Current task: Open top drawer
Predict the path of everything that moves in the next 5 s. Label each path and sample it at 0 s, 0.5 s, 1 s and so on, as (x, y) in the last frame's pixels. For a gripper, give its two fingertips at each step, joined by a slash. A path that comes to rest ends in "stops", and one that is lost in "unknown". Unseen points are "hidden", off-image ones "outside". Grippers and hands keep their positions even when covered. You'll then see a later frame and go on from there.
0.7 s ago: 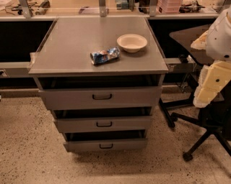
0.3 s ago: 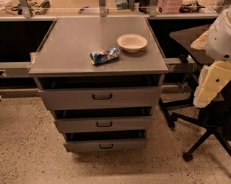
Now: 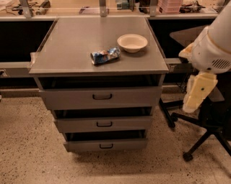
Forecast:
gray drawer with black handle: (101, 93) (101, 93) (101, 93) (101, 93) (101, 93) (101, 93) (101, 93) (101, 93) (101, 95) (101, 100) (100, 104)
robot gripper: (179, 55)/(188, 111) (164, 78)/(173, 127) (157, 86)/(167, 134) (149, 89)/(162, 135) (137, 88)/(151, 130) (130, 85)/(143, 123) (128, 83)/(139, 118) (128, 85)/(136, 113) (129, 89)/(135, 113) (131, 97)/(139, 122) (132, 96)/(143, 130)

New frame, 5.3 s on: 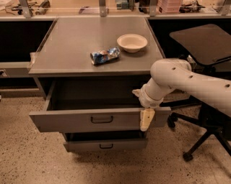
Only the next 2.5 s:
gray drawer with black handle: (100, 106) (100, 106) (100, 111) (99, 117) (99, 120) (99, 122)
robot gripper: (132, 91)/(143, 130) (128, 104)/(138, 135) (127, 118)/(135, 141) (128, 123)/(136, 146) (127, 112)/(142, 154) (127, 105)/(147, 159)

